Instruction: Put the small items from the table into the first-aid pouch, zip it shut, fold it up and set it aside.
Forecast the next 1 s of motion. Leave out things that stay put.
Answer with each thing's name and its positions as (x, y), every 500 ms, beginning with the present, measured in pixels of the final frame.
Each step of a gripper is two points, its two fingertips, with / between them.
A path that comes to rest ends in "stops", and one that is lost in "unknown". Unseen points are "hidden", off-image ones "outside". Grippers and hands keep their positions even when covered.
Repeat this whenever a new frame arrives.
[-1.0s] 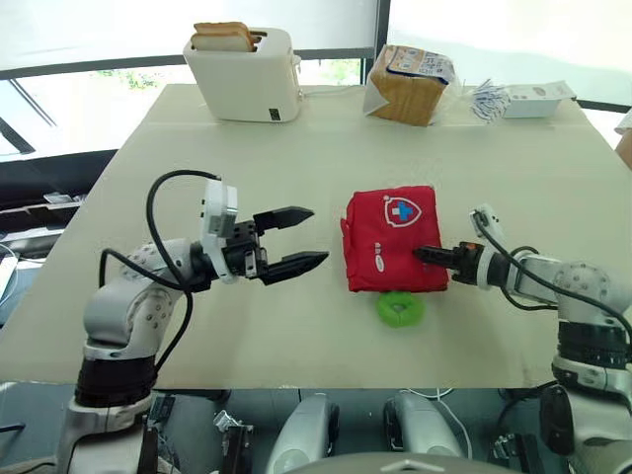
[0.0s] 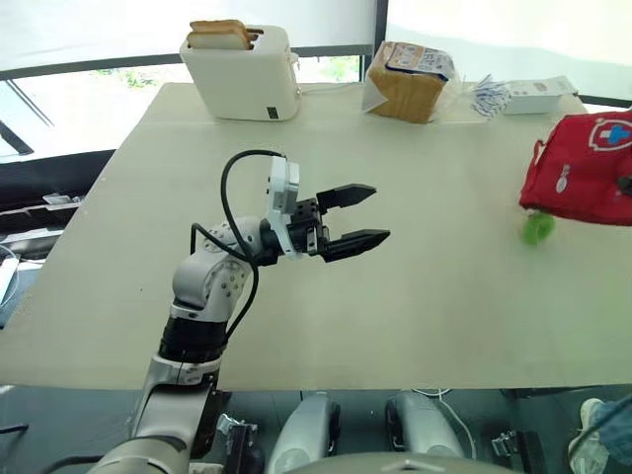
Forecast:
red first-aid pouch: (587, 169) (590, 183) (595, 197)
green ring zipper pull: (537, 227) (529, 193) (525, 188)
left gripper: (376, 190)/(390, 232) (376, 162)/(399, 201) (389, 169)/(410, 211)
right gripper: (616, 182)/(620, 191) (599, 193)/(602, 199) (600, 212)/(601, 217)

